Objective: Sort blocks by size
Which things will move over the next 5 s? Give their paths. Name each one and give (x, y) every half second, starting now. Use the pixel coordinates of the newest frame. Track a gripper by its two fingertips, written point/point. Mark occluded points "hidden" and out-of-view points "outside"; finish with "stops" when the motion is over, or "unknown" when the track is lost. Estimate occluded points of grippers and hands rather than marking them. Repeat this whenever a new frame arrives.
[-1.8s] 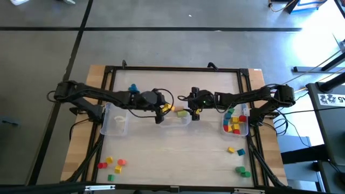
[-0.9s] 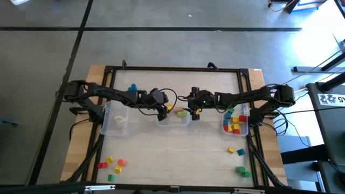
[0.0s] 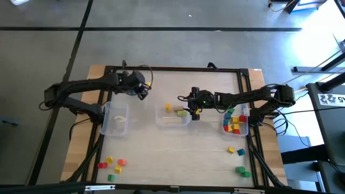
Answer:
blue cylinder block: hidden hidden hidden hidden hidden (161, 99) (163, 103) (164, 110) (164, 114) (163, 114) hidden
robot's left gripper: (138, 82)/(143, 87) (131, 81)/(136, 85) (132, 83)/(137, 86) (133, 85)/(137, 88) (137, 85)/(140, 87) (155, 91)/(157, 94) (164, 101)/(164, 106) (165, 106)/(166, 110) (165, 111)/(165, 115) (165, 111)/(166, 116) (165, 108)/(166, 115)

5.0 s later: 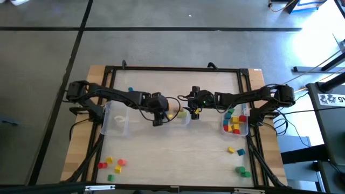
blue cylinder block: (131, 91) hidden hidden hidden hidden hidden hidden hidden (165, 103) (174, 114) (177, 118)
robot's left gripper: (165, 108)/(166, 115) (154, 93)/(156, 100) (137, 82)/(141, 88) (128, 84)/(133, 89) (129, 88)/(134, 91) (130, 88)/(134, 91) (132, 90)/(135, 92) (148, 88)/(150, 91) (166, 99)/(167, 104) (176, 112)/(177, 117) (176, 116)/(176, 121)

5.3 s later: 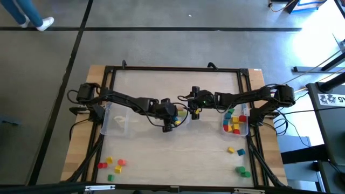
yellow cylinder block: hidden hidden hidden (228, 98) (228, 98) (228, 98) hidden hidden hidden (199, 93) (189, 101)
robot's left gripper: (175, 115)/(176, 120) (175, 114)/(175, 121) (164, 110)/(164, 117) (158, 110)/(160, 117) (160, 110)/(161, 117) stops
robot's right gripper: (183, 107)/(184, 98) (183, 107)/(184, 98) (189, 99)/(190, 90) (213, 83)/(218, 74) (225, 87)/(231, 80) (228, 97)/(233, 90) (228, 102)/(233, 96) (228, 101)/(231, 96) (227, 98)/(229, 94) (208, 93)/(210, 89) (187, 103)/(187, 98)

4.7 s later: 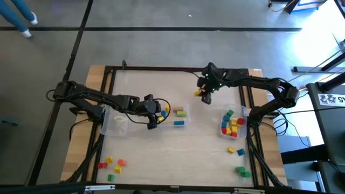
yellow cylinder block: (199, 93) (182, 107) (176, 110) (170, 113) stops
empty clear plastic bin: (115, 119) (115, 119) (115, 119) (115, 119) (115, 119) (117, 121) (119, 123) stops
robot's left gripper: (161, 110)/(162, 117) (162, 109)/(163, 116) (164, 109)/(165, 116) (163, 109)/(165, 116) (150, 121)/(151, 129) (137, 141)/(136, 148) (124, 156)/(125, 164) (121, 159)/(121, 167) (123, 158)/(124, 164) (129, 154)/(130, 159) (144, 138)/(145, 143)
robot's right gripper: (198, 96)/(199, 92) (181, 111)/(180, 106) (174, 116)/(172, 111) (174, 115)/(173, 109) (174, 115)/(173, 109) (174, 113)/(173, 107) (174, 113)/(173, 107) (174, 113)/(173, 107) (174, 113)/(173, 107) (179, 115)/(178, 109) (191, 122)/(189, 116)

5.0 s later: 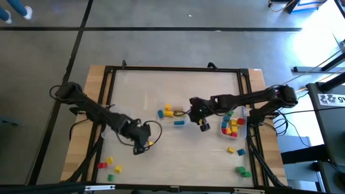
coral cylinder block: hidden (164, 129) (165, 116) (165, 119) (164, 122) stops
robot's left gripper: (144, 138)/(145, 143) (165, 127)/(165, 132) (165, 113)/(166, 118) (164, 112)/(166, 118) (155, 121)/(156, 128) (135, 141)/(136, 148) (121, 152)/(122, 159) (107, 156)/(107, 164) (102, 163)/(101, 171) stops
robot's right gripper: (191, 122)/(189, 116) (199, 127)/(197, 121) (198, 122)/(197, 116) (197, 122)/(195, 116) (196, 122)/(194, 116) (193, 122)/(191, 116) stops

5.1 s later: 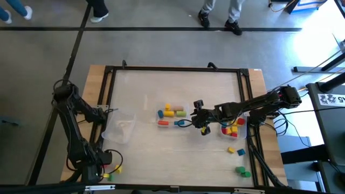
red cylinder block: (102, 165) (102, 165) (102, 165) hidden hidden hidden (139, 133) (161, 121) (173, 115) stops
robot's left gripper: (100, 162)/(100, 170) (100, 160)/(100, 168) (100, 161)/(100, 169) (101, 162)/(101, 170) (103, 164)/(103, 169) (110, 156)/(110, 161) (138, 131)/(139, 135) (163, 109)/(164, 114) (173, 112)/(174, 116) (173, 110)/(175, 117) (176, 110)/(177, 117)
robot's right gripper: (192, 121)/(191, 115) (192, 121)/(191, 115) (192, 121)/(191, 115) (191, 121)/(190, 115) (191, 121)/(190, 115) (194, 124)/(191, 118) (198, 125)/(196, 119) (210, 130)/(208, 124) (221, 140)/(220, 134) (225, 144)/(223, 137) (234, 157)/(233, 151)

